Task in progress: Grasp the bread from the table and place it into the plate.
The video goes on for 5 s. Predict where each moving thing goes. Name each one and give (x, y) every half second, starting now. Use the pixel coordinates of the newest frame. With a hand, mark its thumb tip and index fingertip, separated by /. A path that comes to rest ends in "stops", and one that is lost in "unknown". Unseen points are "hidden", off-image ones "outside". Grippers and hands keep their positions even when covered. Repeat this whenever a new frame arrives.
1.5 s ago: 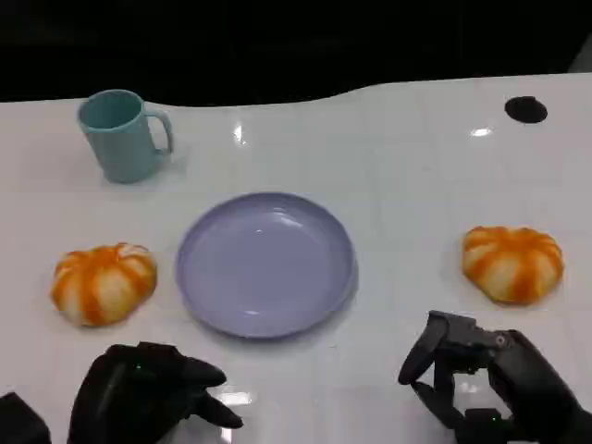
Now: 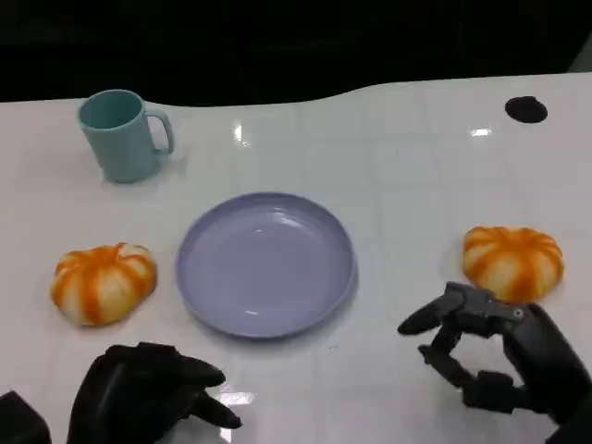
orange striped bread bun: (512, 265) (512, 265) (512, 265) (512, 265) (512, 265) (511, 265) (508, 263) (483, 246) (428, 223) (355, 225) (308, 239)
right black robot hand: (420, 348)/(399, 330) (450, 335)/(421, 268) (494, 318)/(463, 226) (493, 325)/(454, 231) (495, 315)/(463, 235) (497, 305)/(473, 239) (492, 300)/(470, 246) (468, 286)/(448, 240) (418, 270)/(401, 226) (349, 272)/(327, 231) (306, 282)/(280, 239)

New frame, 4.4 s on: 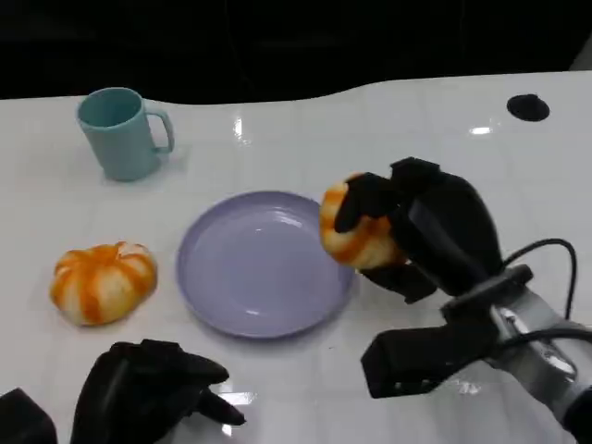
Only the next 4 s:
orange striped bread bun: (365, 222) (314, 236) (285, 253) (269, 280) stops
right black robot hand: (359, 270)/(338, 228) (309, 280)/(287, 241) (293, 290)/(253, 234) (283, 303)/(250, 219) (308, 314)/(278, 216) (355, 327)/(324, 269) (407, 347)/(393, 345) (425, 368)/(410, 367) (425, 379)/(411, 378)

